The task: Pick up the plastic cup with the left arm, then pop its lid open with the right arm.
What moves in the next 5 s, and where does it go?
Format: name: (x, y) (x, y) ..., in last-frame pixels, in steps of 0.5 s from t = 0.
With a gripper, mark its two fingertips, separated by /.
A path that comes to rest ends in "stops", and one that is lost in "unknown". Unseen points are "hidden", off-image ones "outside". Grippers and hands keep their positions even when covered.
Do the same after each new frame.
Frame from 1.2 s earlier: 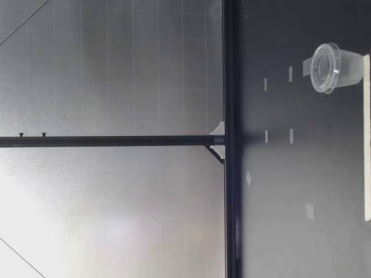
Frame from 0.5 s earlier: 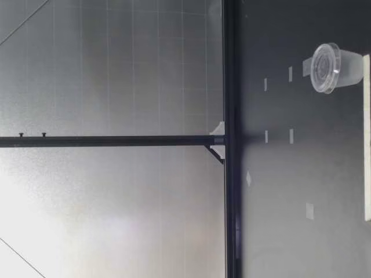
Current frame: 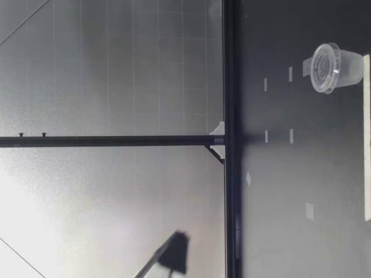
clear plastic cup: (340, 68) (340, 68) (340, 68) (340, 68) (340, 68) (340, 68) (340, 68) (339, 68) (337, 68) (335, 68) (305, 74)
clear plastic lid: (325, 68) (325, 68) (325, 68) (325, 68) (325, 68) (325, 68) (325, 68) (325, 67) (328, 59) (331, 53) (301, 60)
left gripper: (186, 235)/(179, 232) (239, 196)/(228, 192) (289, 160)/(273, 158) (334, 130)/(311, 133) (344, 110)/(319, 116) (354, 93)/(327, 102) (359, 78)/(329, 91) (361, 69)/(327, 85) (362, 69)/(330, 84) (361, 69)/(332, 84) (330, 77)/(306, 89)
right gripper: outside outside (255, 29)/(250, 34) (288, 35)/(282, 41) (300, 47)/(294, 51) (307, 57)/(302, 60) (309, 57)/(304, 60) (317, 55)/(311, 58) (326, 47)/(320, 50) (330, 40)/(324, 44) (318, 38)/(312, 42)

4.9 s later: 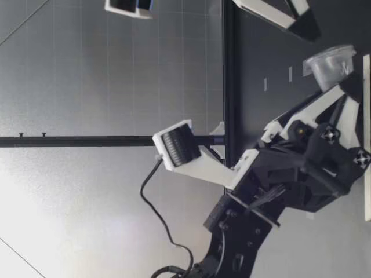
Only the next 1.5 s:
clear plastic cup: (333, 69) (195, 90) (124, 96) (111, 99)
clear plastic lid: (329, 55) (187, 78) (113, 86) (85, 92)
left gripper: (358, 74)/(330, 87) (220, 89)/(211, 93) (148, 90)/(150, 92) (135, 89)/(139, 92)
right gripper: (318, 38)/(312, 42) outside (128, 28)/(72, 14) (99, 54)/(43, 35)

